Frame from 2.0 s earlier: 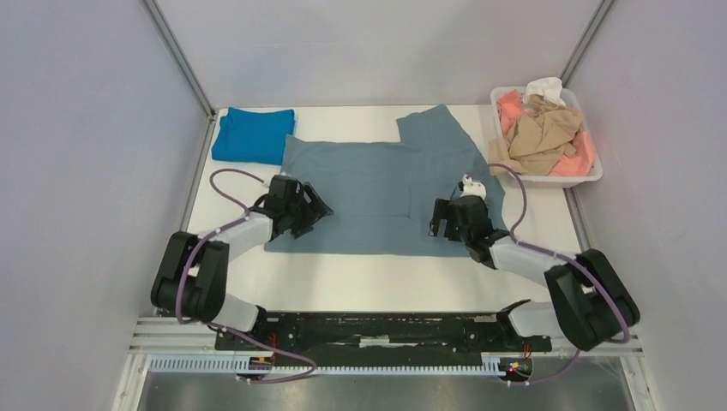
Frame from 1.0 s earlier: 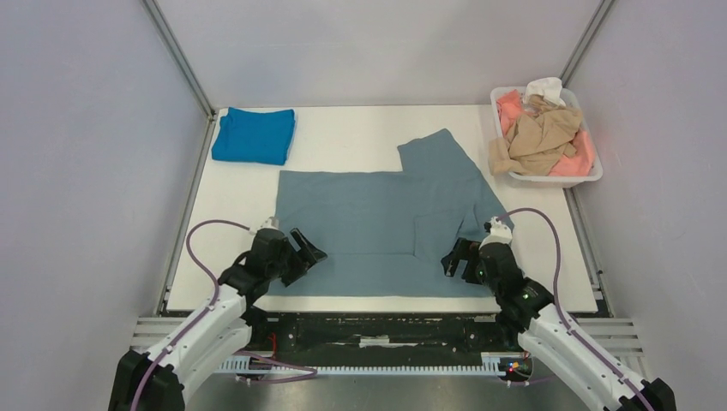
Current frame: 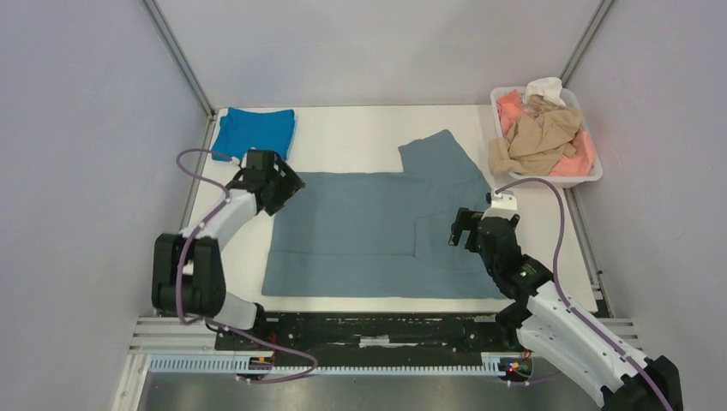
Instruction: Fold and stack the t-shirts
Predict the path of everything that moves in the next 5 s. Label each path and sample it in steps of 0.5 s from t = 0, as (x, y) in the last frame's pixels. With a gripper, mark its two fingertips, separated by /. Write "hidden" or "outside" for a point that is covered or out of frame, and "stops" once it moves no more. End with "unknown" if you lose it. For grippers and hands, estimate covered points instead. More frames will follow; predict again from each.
grey-blue t-shirt: (391, 224) (391, 224) (391, 224) (391, 224) (391, 224) (391, 224) (391, 225) (392, 227) (392, 236) (390, 247) (387, 249)
robot's left gripper: (284, 203)/(303, 185) (277, 179)/(295, 163) (288, 174)/(298, 169) (295, 176)/(295, 176) (296, 179)/(296, 179) (296, 179)/(296, 179) (295, 178)/(295, 178) (294, 178)/(294, 178) (289, 192)/(289, 192) (283, 208)/(283, 208) (265, 227)/(283, 214)
robot's right gripper: (453, 225)/(486, 228) (450, 226)/(484, 227) (451, 225)/(485, 227) (449, 222)/(483, 224) (424, 141)/(456, 144) (420, 130)/(447, 135) (437, 145)/(442, 146) (446, 142)/(447, 142) (462, 172)/(463, 173) (467, 202)/(468, 202) (448, 254)/(469, 255)

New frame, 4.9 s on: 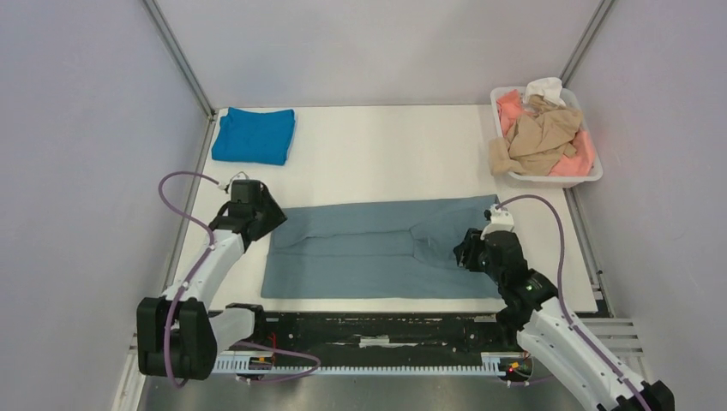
grey-blue t-shirt: (387, 249) (387, 249) (387, 246) (386, 233) (392, 209) (393, 203) stops
robot's left gripper: (268, 226)/(283, 216) (287, 219)/(307, 206) (305, 228)/(326, 217) (314, 237)/(335, 225) (366, 270)/(387, 261) (365, 266)/(391, 261) (335, 275)/(365, 276) (346, 291)/(357, 292) (352, 291)/(352, 291) stops
robot's right gripper: (454, 248)/(467, 249) (445, 250)/(474, 249) (441, 255)/(472, 260) (436, 197)/(463, 208) (386, 129)/(408, 135) (383, 126)/(407, 129) (418, 170)/(448, 168) (423, 254)/(451, 250) (427, 292)/(444, 286) (437, 300)/(438, 299) (430, 294)/(430, 294)

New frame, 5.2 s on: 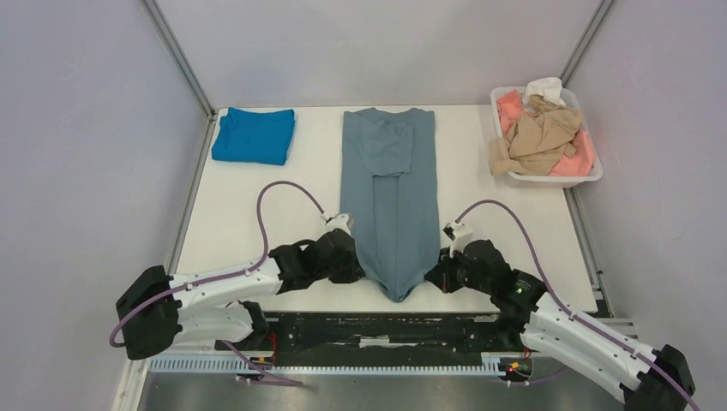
grey-blue t-shirt: (390, 202) (389, 179) (390, 172) (390, 169) (390, 169) (390, 169) (388, 185) (382, 207) (374, 209) (371, 191) (368, 183)
robot's left gripper: (363, 272)/(363, 272) (361, 200)/(361, 200) (358, 176)/(358, 176) (340, 172)/(360, 165) (325, 223)/(346, 215) (343, 225)/(350, 221) (349, 224)/(349, 224) (340, 286)/(340, 286) (337, 249)/(337, 249) (323, 194)/(323, 194) (322, 157)/(322, 157)
robot's right gripper: (426, 276)/(426, 276) (426, 206)/(427, 206) (430, 180)/(431, 180) (418, 168)/(446, 169) (421, 215)/(448, 216) (423, 224)/(438, 225) (432, 228)/(433, 228) (425, 277)/(425, 277) (425, 246)/(426, 245) (421, 188)/(421, 188) (413, 155)/(413, 155)

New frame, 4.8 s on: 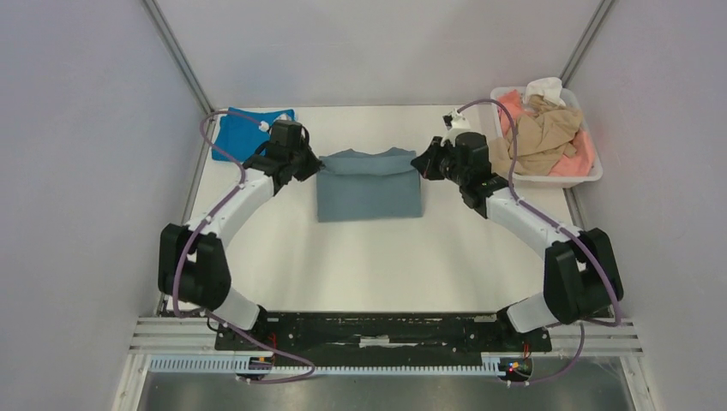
grey-blue t-shirt: (369, 185) (367, 178) (367, 176) (367, 176) (379, 225) (379, 222) (374, 211) (368, 199) (333, 168) (299, 138) (267, 112)
robot's left gripper: (321, 166)/(321, 166) (326, 154)/(329, 152) (323, 147)/(341, 134) (339, 152)/(356, 140) (340, 201)/(361, 191) (321, 220)/(344, 210) (355, 235)/(356, 235) (335, 182)/(335, 182) (286, 128)/(286, 128) (267, 94)/(267, 94) (249, 83)/(249, 83)
robot's right gripper: (415, 161)/(415, 161) (408, 149)/(409, 149) (397, 138)/(421, 140) (379, 148)/(400, 151) (394, 195)/(416, 197) (419, 189)/(445, 190) (446, 209)/(474, 213) (450, 212)/(480, 214) (452, 213)/(483, 215) stops

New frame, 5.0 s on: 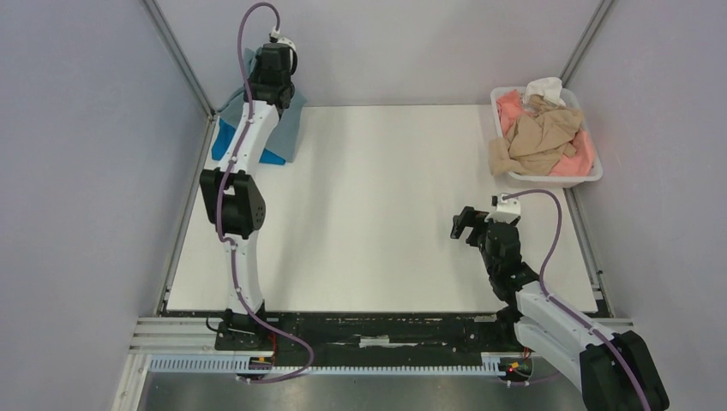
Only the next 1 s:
grey-blue t-shirt: (266, 112) (253, 132) (251, 134)
robot's left gripper: (248, 85)/(248, 85) (202, 117)/(225, 120) (252, 120)/(278, 111)

